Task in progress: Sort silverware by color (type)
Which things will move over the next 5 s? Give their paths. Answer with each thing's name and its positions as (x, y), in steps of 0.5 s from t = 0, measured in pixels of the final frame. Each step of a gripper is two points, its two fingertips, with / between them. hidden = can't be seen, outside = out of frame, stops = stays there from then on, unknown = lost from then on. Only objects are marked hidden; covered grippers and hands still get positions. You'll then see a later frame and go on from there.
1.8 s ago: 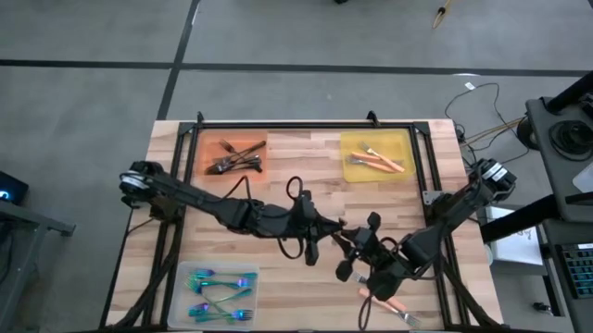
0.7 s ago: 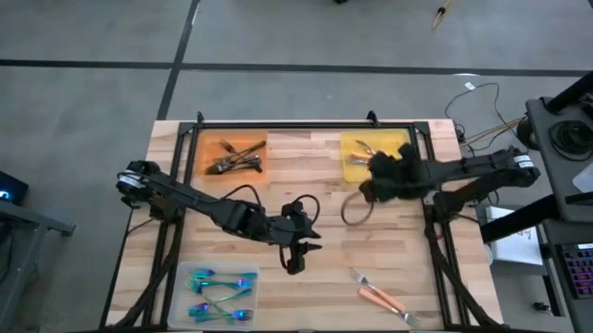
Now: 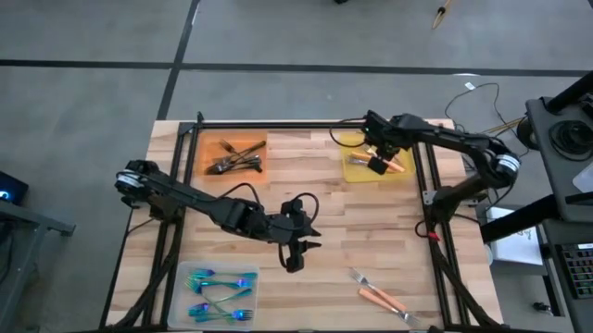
peach-handled fork: (380, 291) (380, 291) (380, 291) (380, 291) (380, 291) (380, 291) (380, 291) (380, 288) (376, 281) (373, 247) (373, 199)
robot's left gripper: (321, 236)/(321, 243) (320, 233)/(321, 241) (318, 233)/(318, 240) (318, 233)/(318, 240) (317, 237)/(317, 244) (315, 243)/(316, 251) (315, 245)/(315, 253) (315, 246)/(315, 253) (315, 246)/(315, 253) (313, 240)/(313, 248) (312, 227)/(314, 235)
robot's right gripper: (384, 153)/(384, 152) (386, 160)/(391, 153) (377, 220)/(380, 214) (385, 277)/(387, 270) (380, 299)/(382, 290) (378, 294)/(381, 286) (381, 294)/(384, 287) (383, 291)/(386, 285) (384, 286)/(385, 285) (369, 265)/(370, 263) (370, 212)/(370, 211)

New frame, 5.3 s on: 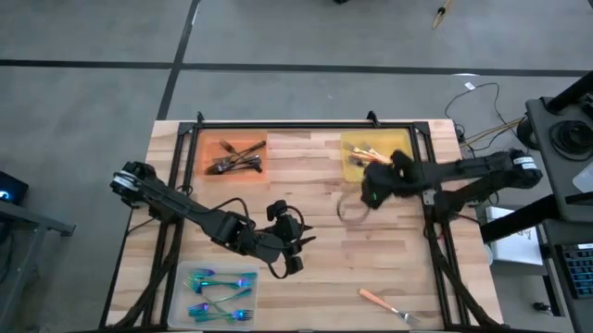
peach-handled fork: (373, 169) (378, 148) hidden hidden (374, 145) stops
peach-handled fork: (388, 307) (388, 307) (388, 307) (388, 307) (388, 307) (388, 307) (388, 307) (388, 307) (387, 304) (389, 302) (393, 266)
robot's left gripper: (313, 228)/(315, 235) (315, 230)/(317, 237) (315, 231)/(318, 238) (315, 231)/(317, 238) (315, 232)/(317, 239) (313, 244)/(315, 251) (312, 249)/(314, 256) stops
robot's right gripper: (374, 177)/(375, 176) (386, 150)/(387, 148) (383, 155)/(387, 150) (364, 186)/(367, 181) (366, 251)/(369, 245) (376, 291)/(379, 285) (370, 303)/(373, 296) (369, 302)/(372, 295) (370, 293)/(372, 288) (371, 291)/(372, 288) (366, 256)/(367, 252)

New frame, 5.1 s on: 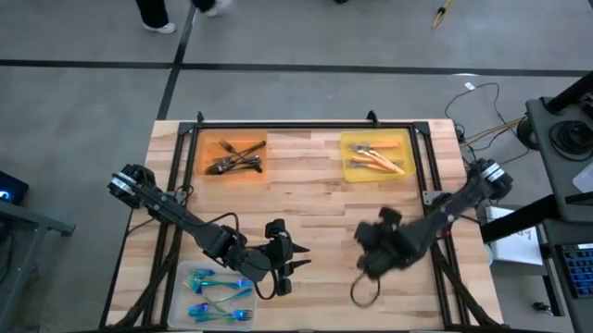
peach-handled fork: (394, 257) (387, 174) (382, 161) (376, 149) stops
robot's left gripper: (310, 251)/(311, 259) (310, 247)/(312, 255) (309, 233)/(312, 241) stops
robot's right gripper: (366, 240)/(368, 236) (370, 166)/(372, 163) (362, 140)/(364, 137) (361, 145)/(363, 140) (357, 152)/(360, 146) (362, 172)/(365, 167) (362, 173)/(364, 168) (359, 172)/(362, 167) (363, 175)/(367, 170) (364, 179)/(367, 174) (364, 179)/(368, 174)

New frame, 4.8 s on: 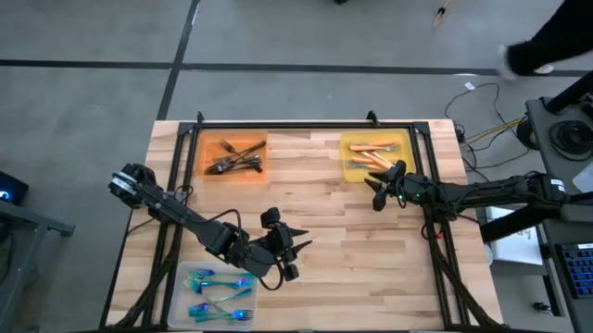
robot's left gripper: (309, 232)/(312, 239) (311, 230)/(313, 238) (285, 215)/(286, 222) (246, 187)/(248, 193) (235, 181)/(237, 187) stops

